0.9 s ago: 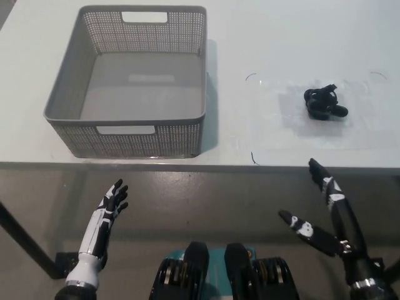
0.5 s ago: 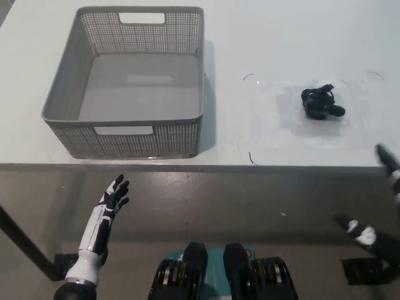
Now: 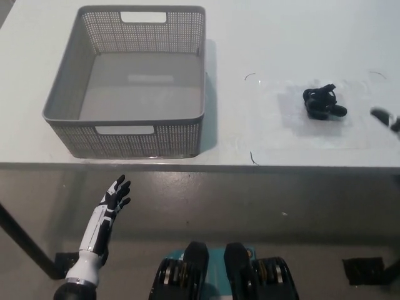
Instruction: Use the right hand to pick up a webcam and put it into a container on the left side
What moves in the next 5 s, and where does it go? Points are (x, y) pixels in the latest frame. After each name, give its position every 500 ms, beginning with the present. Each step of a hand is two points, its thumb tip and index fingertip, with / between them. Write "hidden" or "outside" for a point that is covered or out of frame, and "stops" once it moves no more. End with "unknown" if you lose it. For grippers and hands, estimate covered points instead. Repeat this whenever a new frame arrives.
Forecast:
black webcam with coiled cable: (325, 103) (325, 103) (325, 103) (325, 103) (325, 103) (319, 103) (314, 104) (321, 105) (343, 96) (363, 66) hidden
left robot hand: (117, 184)/(123, 175) (117, 195)/(123, 186) (119, 196)/(126, 187) (125, 194)/(131, 185) (130, 190)/(137, 181) (132, 186)/(139, 178) (132, 177)/(139, 168) (131, 167)/(138, 159) (129, 158)/(137, 150) (127, 158)/(135, 150) (131, 167)/(138, 159)
right robot hand: (371, 111)/(399, 50) (318, 53)/(351, 8) (306, 59)/(332, 17) (314, 77)/(340, 42) (314, 98)/(332, 68) (287, 108)/(308, 80) (283, 109)/(300, 82) (304, 112)/(312, 86) (327, 101)/(336, 80) (345, 74)/(353, 56) outside

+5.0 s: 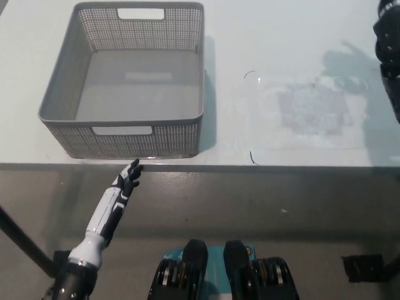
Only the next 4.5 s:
black webcam with coiled cable: hidden hidden hidden (161, 79) (154, 109) (152, 112) stops
left robot hand: (131, 167)/(138, 159) (138, 203)/(146, 195) (138, 213)/(146, 205) (139, 216)/(148, 208) (141, 216)/(149, 208) (141, 219)/(149, 212) (139, 237)/(147, 230) (136, 258)/(144, 251) (135, 265)/(143, 258) (133, 275)/(141, 268)
right robot hand: outside outside outside (144, 81)/(152, 61) (138, 101)/(146, 61) (141, 41)/(175, 0) (194, 61)/(227, 5) (258, 182)/(290, 124) (291, 283)/(312, 242) (295, 299)/(309, 277)

